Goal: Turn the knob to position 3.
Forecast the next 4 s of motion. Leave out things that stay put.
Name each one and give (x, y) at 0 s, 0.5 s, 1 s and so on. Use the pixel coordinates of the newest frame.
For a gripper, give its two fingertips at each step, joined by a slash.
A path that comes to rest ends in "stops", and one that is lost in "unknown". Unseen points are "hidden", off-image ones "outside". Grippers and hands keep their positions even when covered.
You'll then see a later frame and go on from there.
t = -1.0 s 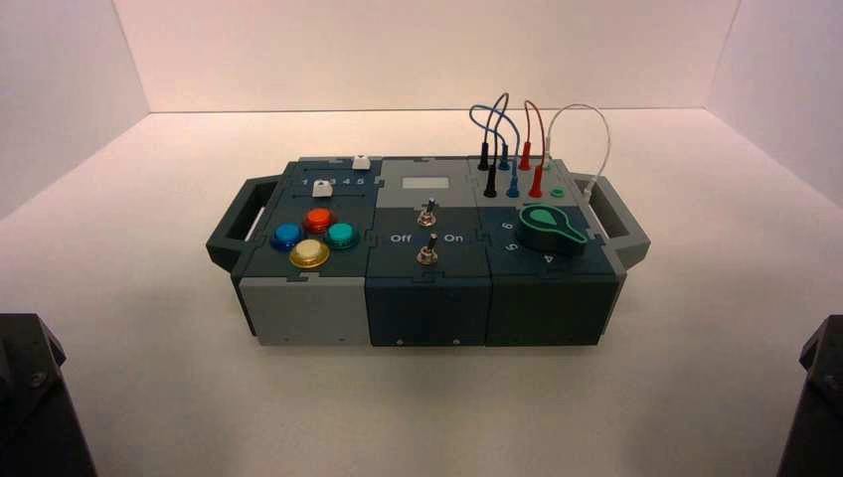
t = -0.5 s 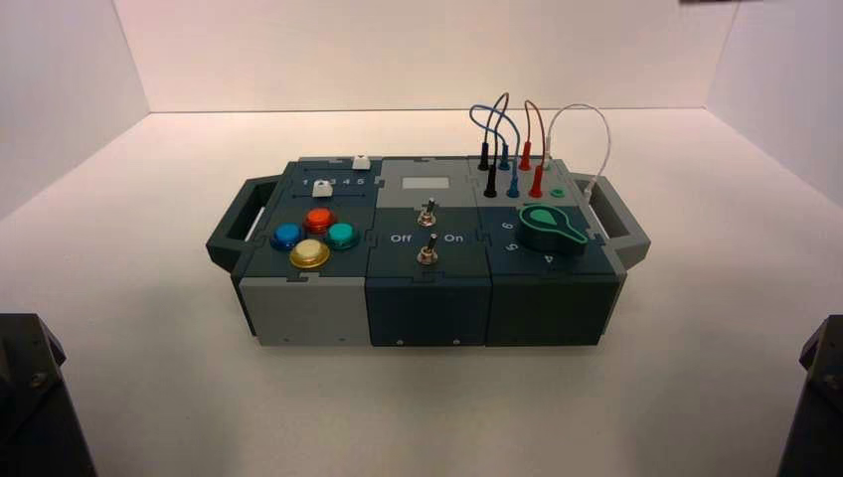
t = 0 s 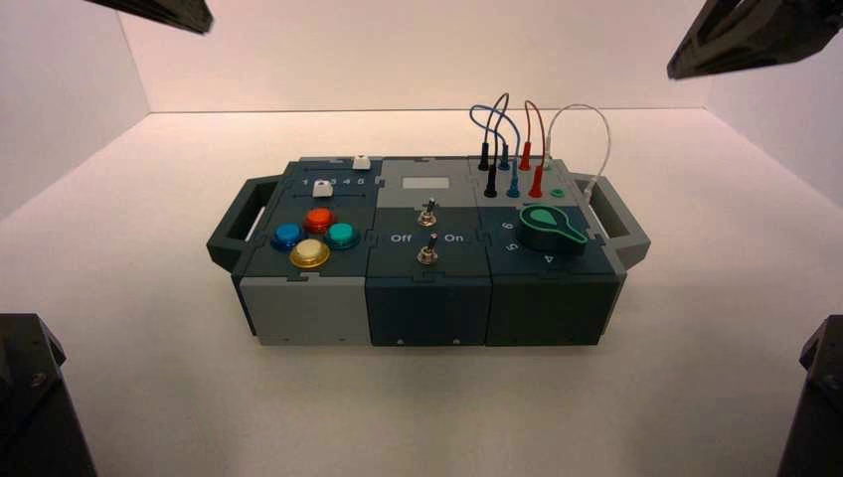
robot's left gripper: (180, 13)/(180, 13) (244, 80)/(244, 80) (287, 132)/(287, 132) (333, 131)/(333, 131) (339, 138)/(339, 138) (340, 136)/(340, 136) (344, 126)/(344, 126) (343, 128)/(343, 128) (348, 120)/(348, 120)
robot's right gripper: (699, 47)/(700, 47) (655, 117)/(656, 117) (608, 176)/(609, 176) (597, 211)/(598, 211) (575, 247)/(576, 247) (566, 250)/(566, 251) (558, 249)/(559, 249) (555, 245)/(556, 245) (572, 243)/(573, 244)

